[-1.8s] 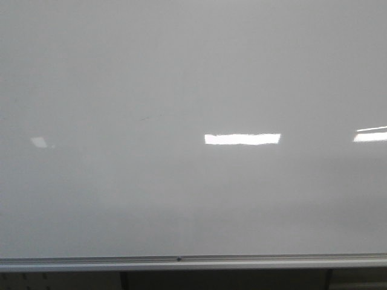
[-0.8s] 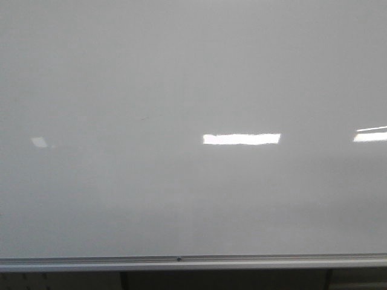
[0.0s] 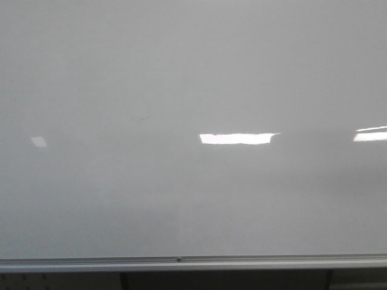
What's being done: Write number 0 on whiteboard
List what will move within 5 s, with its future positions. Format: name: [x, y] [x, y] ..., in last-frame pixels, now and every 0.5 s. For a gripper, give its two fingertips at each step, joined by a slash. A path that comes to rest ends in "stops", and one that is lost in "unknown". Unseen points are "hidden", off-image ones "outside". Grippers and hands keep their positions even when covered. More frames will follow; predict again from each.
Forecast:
white marker with taped barrel: hidden hidden hidden hidden hidden hidden hidden hidden hidden [74, 62] [113, 75]
robot's left gripper: outside outside outside outside outside outside outside outside outside [58, 106]/[64, 105] [95, 160]/[95, 162]

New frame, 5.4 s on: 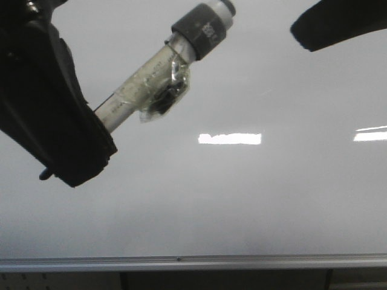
white marker with taped barrel: [141, 85] [141, 84] [140, 83] [225, 91] [311, 99] [343, 24] [323, 0] [313, 11] [308, 24] [303, 38] [326, 51]
robot's left gripper: [99, 159]/[98, 161] [99, 157]/[98, 158] [99, 157]/[98, 158] [110, 150]/[108, 152] [115, 146]/[115, 148] [115, 146]/[115, 148] [115, 145]/[116, 148] stops
robot's right gripper: outside/[315, 27] [186, 2]/[212, 52] [173, 33]/[185, 51] [174, 34]/[186, 52] [288, 80]/[298, 89] outside outside outside outside [305, 1]/[317, 2] [317, 27]/[329, 27]

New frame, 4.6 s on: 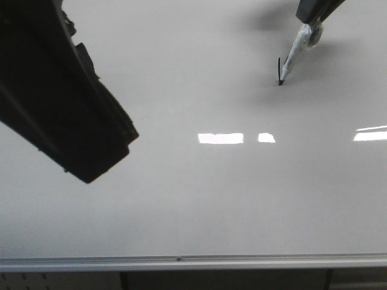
white marker with taped barrel: [302, 42] [333, 54] [330, 4] [277, 20] [267, 29] [248, 42] [192, 22] [192, 17] [162, 46] [57, 64] hidden
robot's left gripper: [116, 144]/[118, 147] [116, 144]/[118, 146] [116, 144]/[118, 146] [116, 144]/[118, 146] [119, 142]/[122, 144] [144, 116]/[163, 108] [172, 92]/[197, 63] [183, 79]/[188, 73] [152, 110]/[155, 109] [24, 108]/[31, 109] outside
robot's right gripper: [304, 9]/[315, 10] [324, 28]/[335, 27] outside outside outside outside/[259, 0] outside outside outside outside outside

